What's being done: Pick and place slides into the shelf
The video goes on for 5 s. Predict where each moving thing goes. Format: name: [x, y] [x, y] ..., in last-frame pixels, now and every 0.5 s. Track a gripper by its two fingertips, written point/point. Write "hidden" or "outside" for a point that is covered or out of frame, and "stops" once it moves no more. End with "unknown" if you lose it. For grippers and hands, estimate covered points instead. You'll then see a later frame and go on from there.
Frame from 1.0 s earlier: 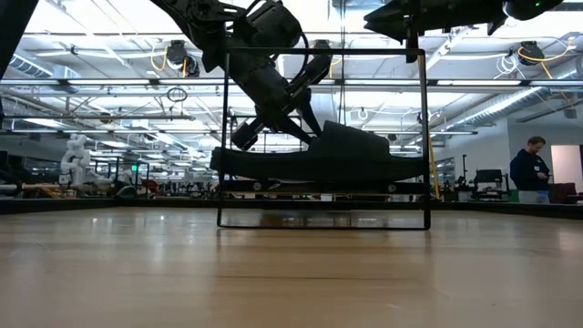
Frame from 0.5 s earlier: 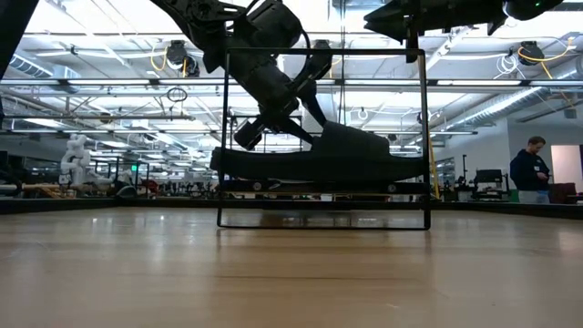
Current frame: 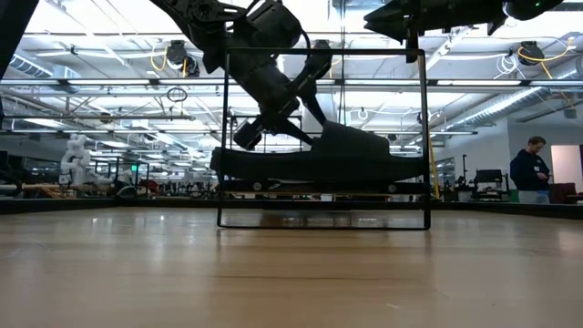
robot's left gripper: [319, 146]/[331, 134] [309, 154]/[321, 143] [308, 146]/[320, 135] [295, 144]/[308, 133] [275, 39]/[282, 25] outside outside outside outside outside [119, 18]/outside
robot's right gripper: [363, 24]/[364, 29] [363, 24]/[364, 29] [363, 24]/[364, 29] [363, 24]/[364, 29] [370, 2]/[370, 7] outside outside outside outside outside outside

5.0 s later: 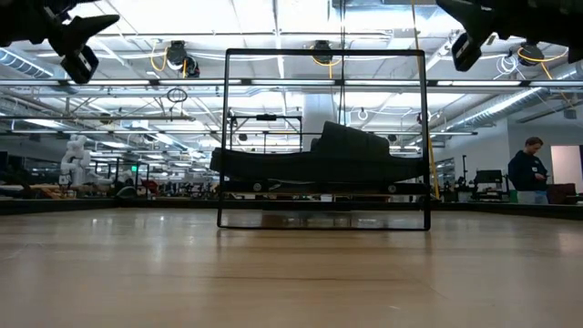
robot's left gripper: [119, 18]/outside [127, 54]/[116, 36] [132, 78]/[123, 64] [139, 90]/[130, 79] [142, 101]/[135, 90] [147, 104]/[142, 94] [149, 101]/[144, 90] stops
robot's right gripper: outside [446, 2]/[441, 10] [438, 49]/[434, 56] [433, 74]/[429, 79] [426, 125]/[425, 128] [432, 109]/[431, 112] stops

